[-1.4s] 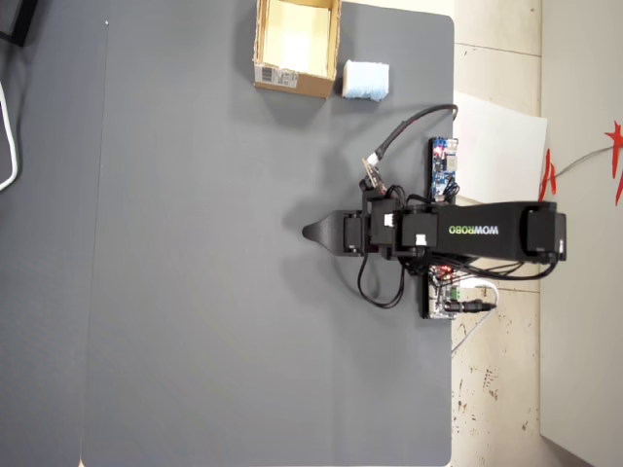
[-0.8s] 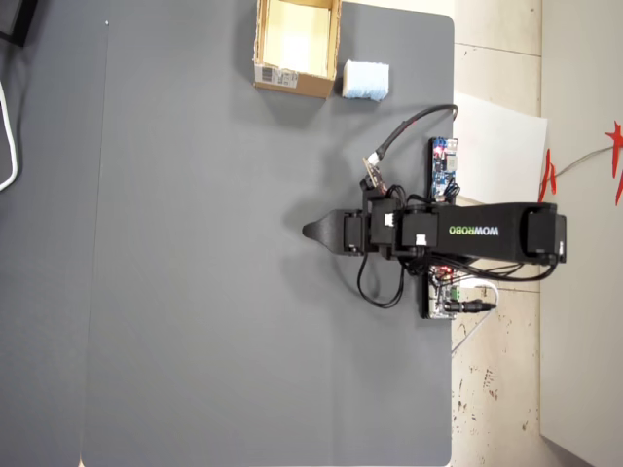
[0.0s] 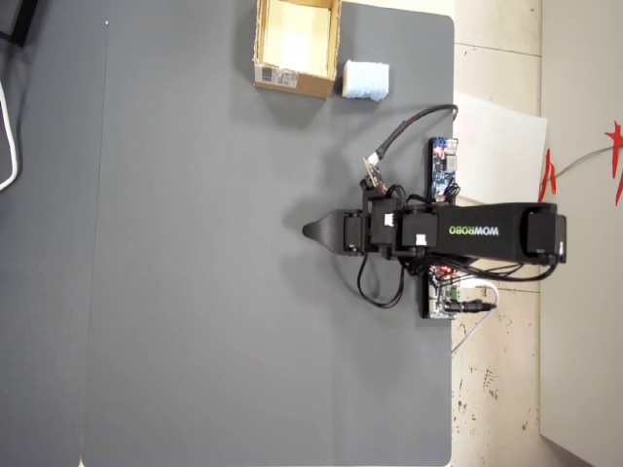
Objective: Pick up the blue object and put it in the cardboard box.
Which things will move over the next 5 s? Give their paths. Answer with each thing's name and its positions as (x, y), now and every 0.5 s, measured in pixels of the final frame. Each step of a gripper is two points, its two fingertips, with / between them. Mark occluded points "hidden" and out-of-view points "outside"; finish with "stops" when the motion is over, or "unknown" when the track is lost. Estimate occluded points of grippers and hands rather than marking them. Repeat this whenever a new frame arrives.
light blue sponge block: (366, 80) (366, 80) (366, 80) (366, 80) (366, 80) (366, 80) (366, 80) (366, 82) (366, 84) (363, 84) (366, 57)
black robot gripper: (303, 231)/(308, 232) (303, 231)/(308, 232) (303, 231)/(308, 232) (302, 224)/(308, 225) (303, 205)/(312, 214) (303, 145)/(317, 185) (329, 74)/(330, 127) (343, 71)/(343, 114) (357, 68)/(357, 101) (358, 68)/(362, 91) (355, 40)/(360, 65)

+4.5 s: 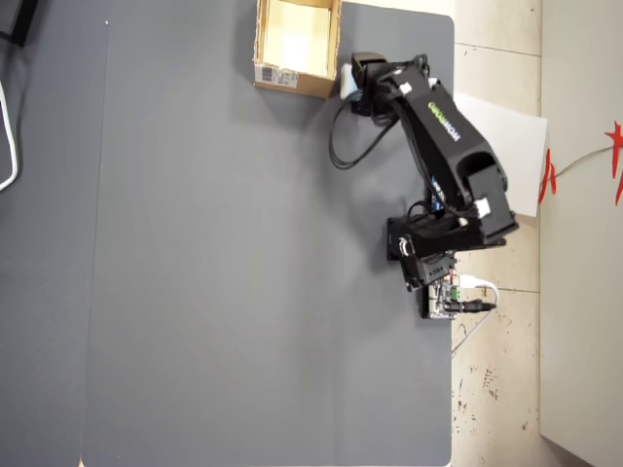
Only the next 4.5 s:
light blue sponge block: (363, 84) (366, 57) (365, 21) (333, 19) (301, 17) (281, 16) stops
black robot gripper: (358, 68)/(362, 91) (355, 40)/(360, 65) (354, 2)/(358, 27) (327, 27)/(332, 46) (300, 51)/(306, 65) (286, 93)/(293, 101) (293, 159)/(299, 164) (300, 226)/(305, 228) (302, 235)/(307, 236) (303, 231)/(308, 232)

